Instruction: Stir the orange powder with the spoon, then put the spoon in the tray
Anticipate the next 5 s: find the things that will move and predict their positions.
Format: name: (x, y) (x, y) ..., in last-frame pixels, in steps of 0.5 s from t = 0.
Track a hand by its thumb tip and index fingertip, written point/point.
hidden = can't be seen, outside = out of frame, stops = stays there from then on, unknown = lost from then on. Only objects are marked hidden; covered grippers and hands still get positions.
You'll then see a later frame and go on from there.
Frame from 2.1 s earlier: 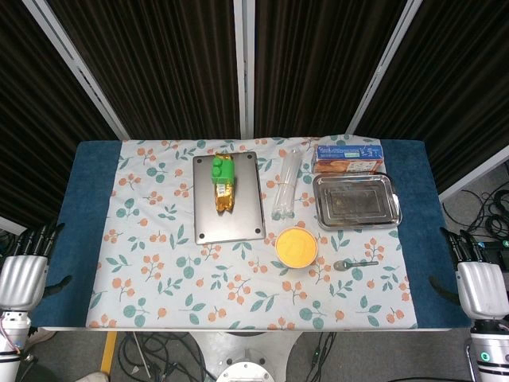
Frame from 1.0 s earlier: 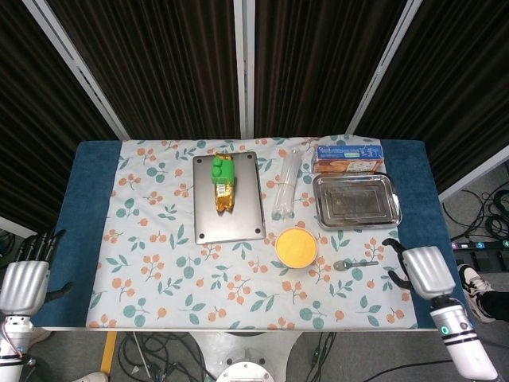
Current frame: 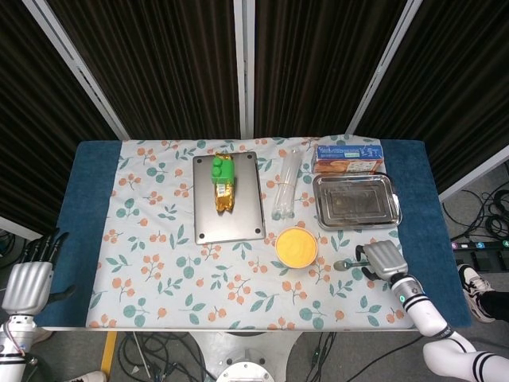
metal spoon: (354, 265) (355, 266) (361, 261) (339, 241) (304, 236) (303, 236) (303, 236) (303, 237) (304, 236) hidden hidden
left robot hand: (76, 286)/(68, 232) (76, 288)/(68, 233) (74, 287)/(66, 233) (74, 286)/(66, 232) (71, 288)/(63, 234) (72, 287)/(65, 233) (72, 289)/(64, 234) (72, 290)/(64, 235) (71, 290)/(63, 236) (69, 292)/(61, 236) (69, 294)/(60, 238)
right robot hand: (362, 268)/(359, 260) (361, 267)/(360, 262) (367, 260)/(365, 255) (345, 240)/(342, 236) (310, 236)/(306, 230) (313, 240)/(303, 225) (310, 240)/(302, 230) (308, 238)/(303, 232) (308, 238)/(304, 233) (311, 232)/(306, 228) (311, 228)/(305, 224)

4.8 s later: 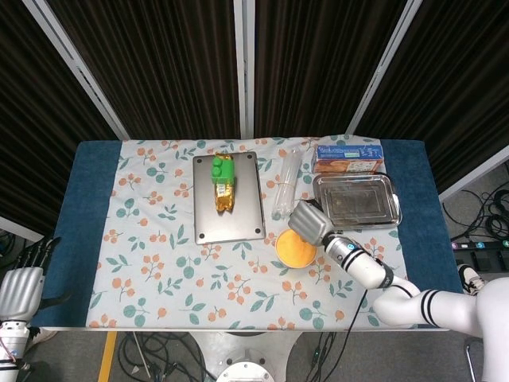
right robot hand: (313, 227)/(308, 223) (307, 231)/(302, 226) (304, 232)/(299, 227) (307, 231)/(301, 226) (302, 234)/(297, 228) (301, 237)/(296, 231) (303, 237)/(298, 230) (302, 238)/(296, 231) (304, 236)/(298, 230) (305, 234)/(300, 228) (308, 233)/(302, 227)

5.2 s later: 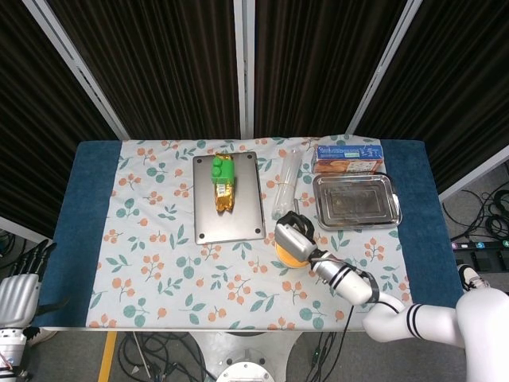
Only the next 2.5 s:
metal spoon: (298, 223) (302, 222) hidden (350, 202) stops
left robot hand: (67, 299)/(56, 244) (68, 299)/(56, 244) (70, 297)/(60, 241) (75, 295)/(65, 240) (74, 296)/(64, 240) (75, 292)/(67, 236)
right robot hand: (309, 232)/(303, 227) (311, 232)/(305, 225) (325, 208)/(319, 204) (355, 207)/(350, 200) (356, 211)/(351, 199) (376, 228)/(375, 203)

